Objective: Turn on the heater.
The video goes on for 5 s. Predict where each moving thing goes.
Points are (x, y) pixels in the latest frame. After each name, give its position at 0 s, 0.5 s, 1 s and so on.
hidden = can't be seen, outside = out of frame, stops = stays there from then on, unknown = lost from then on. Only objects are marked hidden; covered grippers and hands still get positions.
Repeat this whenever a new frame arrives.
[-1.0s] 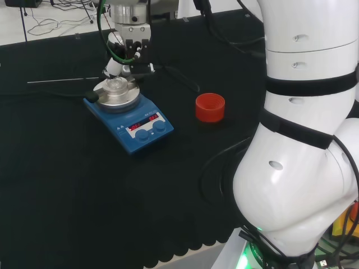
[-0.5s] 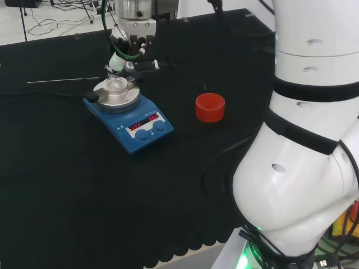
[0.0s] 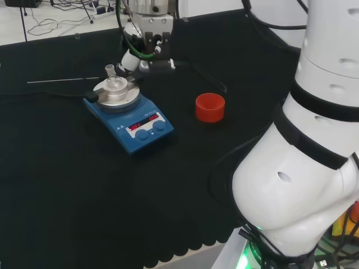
robot's hand: (125, 62) (140, 76) (150, 95) (173, 109) (170, 115) (166, 121) (163, 130) (160, 135) stops

